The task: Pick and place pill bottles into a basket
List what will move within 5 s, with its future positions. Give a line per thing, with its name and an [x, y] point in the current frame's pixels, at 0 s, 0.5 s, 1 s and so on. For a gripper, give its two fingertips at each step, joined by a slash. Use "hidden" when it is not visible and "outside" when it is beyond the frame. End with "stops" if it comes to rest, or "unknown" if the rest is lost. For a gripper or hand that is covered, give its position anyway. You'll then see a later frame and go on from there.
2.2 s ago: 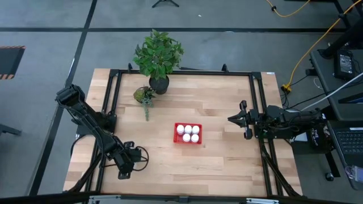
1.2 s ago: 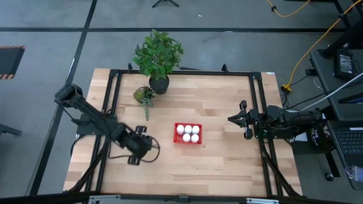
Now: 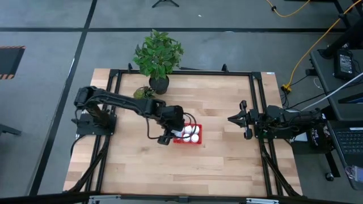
robot's left gripper: [179, 131]/[177, 137] [180, 132]/[178, 138] [180, 133]/[177, 139] [180, 135]/[177, 140] [180, 135]/[177, 140] [180, 135]/[178, 141] [181, 134]/[177, 142] [179, 117]/[177, 126] [144, 75]/[146, 87] [137, 90]/[138, 100] [143, 110]/[141, 118]

